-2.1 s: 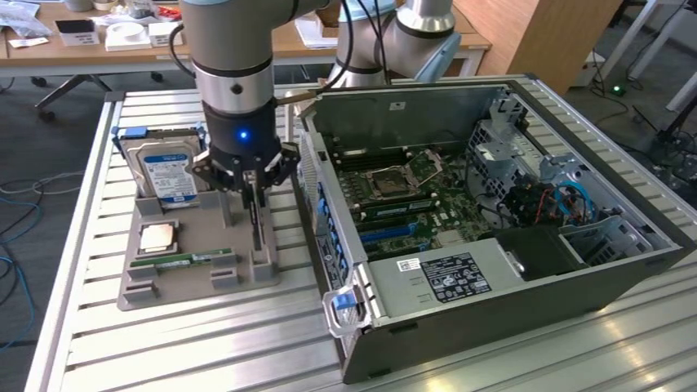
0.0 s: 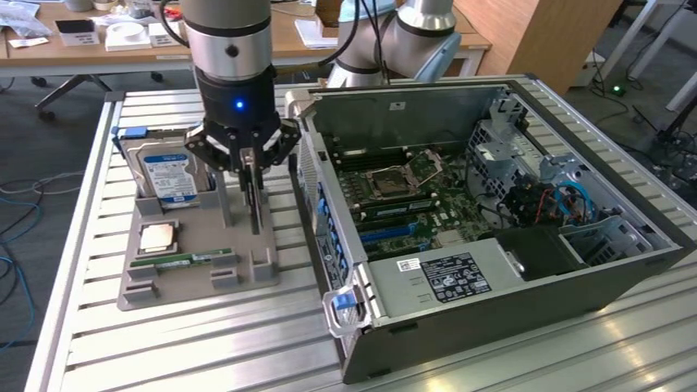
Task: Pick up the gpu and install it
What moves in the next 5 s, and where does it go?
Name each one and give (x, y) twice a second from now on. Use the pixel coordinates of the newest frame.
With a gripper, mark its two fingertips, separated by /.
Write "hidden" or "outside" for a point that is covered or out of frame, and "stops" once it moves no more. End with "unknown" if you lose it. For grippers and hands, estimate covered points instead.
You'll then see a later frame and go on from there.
black graphics card: (253, 193) (252, 188) (251, 185) (251, 182) (251, 180) (250, 177) (250, 173) (249, 168) (249, 164) (248, 160) (248, 156)
gripper: (258, 181)/(246, 183) (258, 177)/(245, 179) (257, 174)/(244, 175) (257, 171)/(244, 173) (256, 168)/(244, 170) (256, 168)/(244, 170) (256, 167)/(243, 169) (256, 162)/(243, 163) (255, 157)/(242, 158) (255, 152)/(241, 153) (254, 148)/(240, 149)

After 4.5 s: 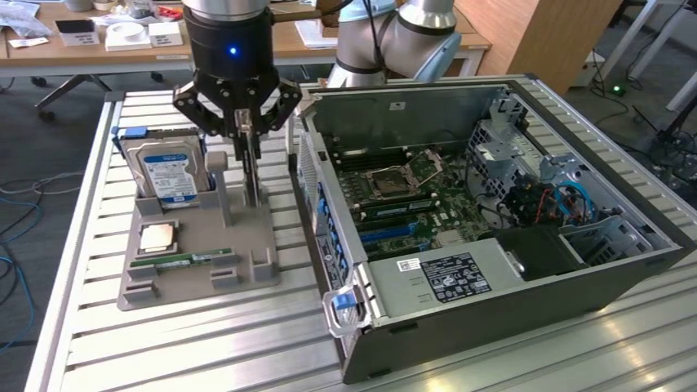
black graphics card: (248, 160) (248, 156) (248, 153) (247, 149) (247, 145) (247, 141) (246, 136) (246, 132) (245, 127) (245, 124) (245, 122)
gripper: (255, 152)/(241, 153) (254, 148)/(240, 149) (254, 147)/(240, 148) (254, 147)/(240, 148) (253, 138)/(239, 139) (252, 132)/(238, 133) (252, 127)/(237, 128) (251, 122)/(236, 123) stops

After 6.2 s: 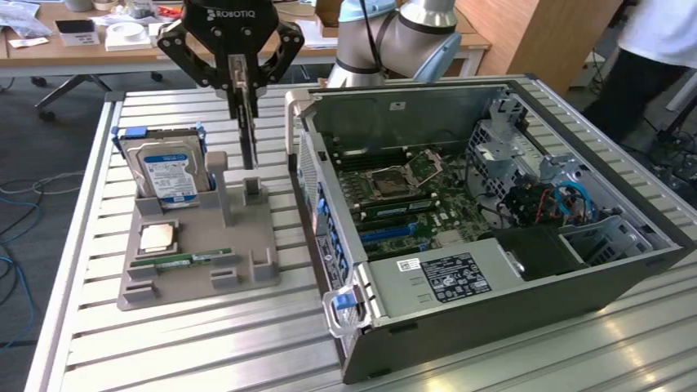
black graphics card: (244, 115) (251, 115) (257, 114) (264, 114) (270, 113) (275, 113) (279, 112) (284, 112) (289, 111) (299, 110) (310, 110)
gripper: (251, 111)/(236, 112) (256, 110)/(241, 111) (265, 110)/(250, 111) (270, 109)/(255, 110) (275, 109)/(260, 110) (279, 109)/(265, 109) (283, 108)/(269, 109) (287, 108)/(272, 109) (291, 108)/(277, 108) (300, 107)/(286, 108) (311, 106)/(297, 107)

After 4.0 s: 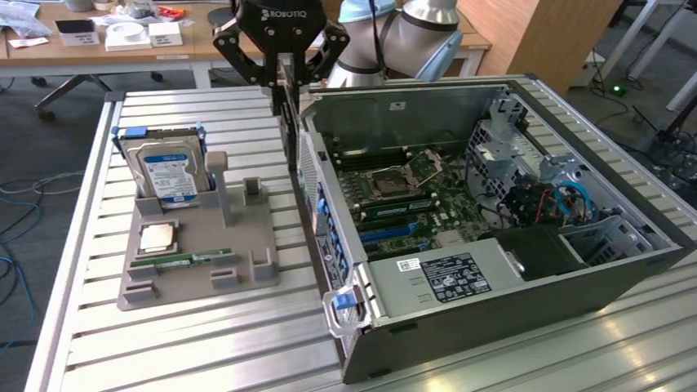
black graphics card: (289, 111) (299, 110) (310, 110) (323, 109) (334, 108) (346, 108) (358, 107) (368, 106) (376, 106) (384, 105) (393, 104)
gripper: (291, 108)/(277, 108) (300, 107)/(286, 108) (311, 106)/(297, 107) (322, 105)/(308, 106) (334, 104)/(320, 105) (346, 103)/(333, 104) (357, 102)/(344, 103) (366, 101)/(353, 102) (373, 101)/(361, 101) (381, 100)/(368, 101) (389, 99)/(377, 100)

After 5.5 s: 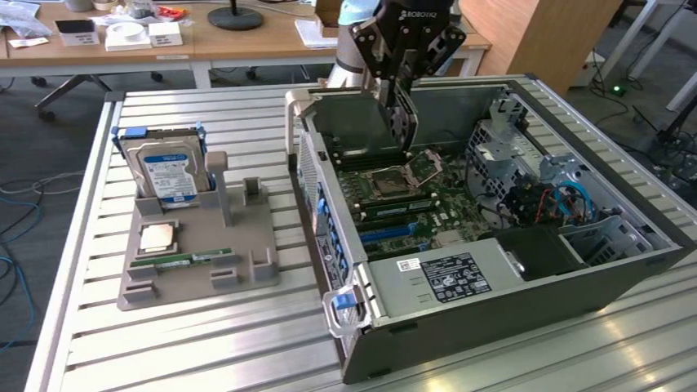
black graphics card: (400, 103) (407, 103) (415, 102) (422, 102) (430, 101) (438, 100) (445, 100) (452, 100) (458, 99) (464, 99) (471, 98)
gripper: (397, 98)/(385, 99) (404, 98)/(392, 98) (412, 97)/(400, 98) (420, 96)/(408, 97) (428, 96)/(416, 96) (436, 95)/(424, 96) (443, 94)/(431, 95) (449, 94)/(438, 94) (456, 93)/(445, 94) (463, 92)/(452, 93) (470, 92)/(459, 92)

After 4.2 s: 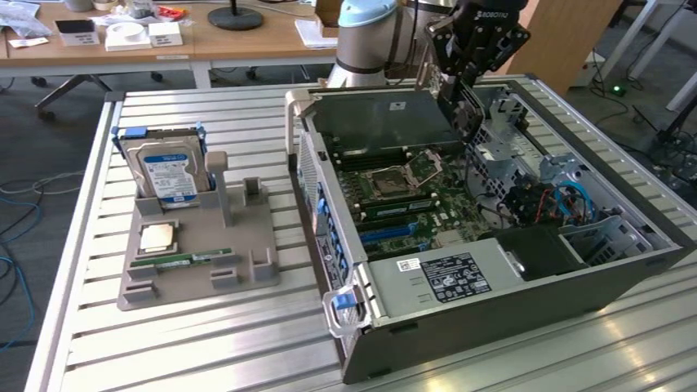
black graphics card: (461, 99) (467, 99) (473, 98) (479, 98) (485, 97) (490, 97) stops
gripper: (459, 93)/(448, 93) (466, 92)/(455, 93) (473, 91)/(462, 92) (479, 91)/(469, 91) (486, 90)/(475, 91) (492, 90)/(482, 90) stops

